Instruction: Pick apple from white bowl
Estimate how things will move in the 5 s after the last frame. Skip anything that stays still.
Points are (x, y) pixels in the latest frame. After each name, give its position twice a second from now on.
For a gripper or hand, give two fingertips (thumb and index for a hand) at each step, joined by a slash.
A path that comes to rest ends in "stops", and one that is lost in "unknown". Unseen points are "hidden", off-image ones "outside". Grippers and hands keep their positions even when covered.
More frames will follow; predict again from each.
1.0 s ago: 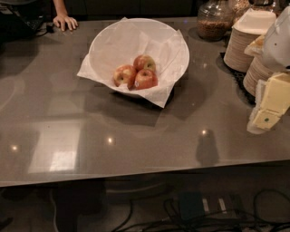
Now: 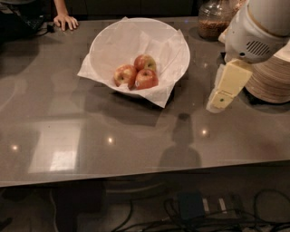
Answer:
robot gripper: (213, 111)/(211, 101) (189, 94)/(187, 84) (166, 82)/(166, 72) (149, 76)/(149, 66) (140, 78)/(141, 68) (138, 79)/(139, 69) (138, 81)/(140, 70) (139, 83)/(141, 72) (141, 86)/(142, 74) (140, 89)/(142, 76) (139, 92)/(141, 78)

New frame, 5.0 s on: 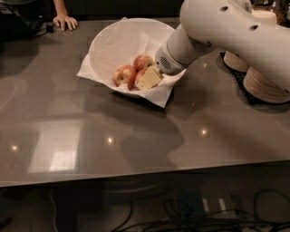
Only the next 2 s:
robot gripper: (139, 92)/(141, 78) (135, 91)/(139, 78) (135, 92)/(139, 79) (135, 91)/(139, 79) (132, 87)/(137, 75)
human hand: (58, 26)/(63, 31) (48, 24)/(53, 29) (17, 16)/(22, 22) (24, 17)/(26, 22) (33, 14)/(29, 18)

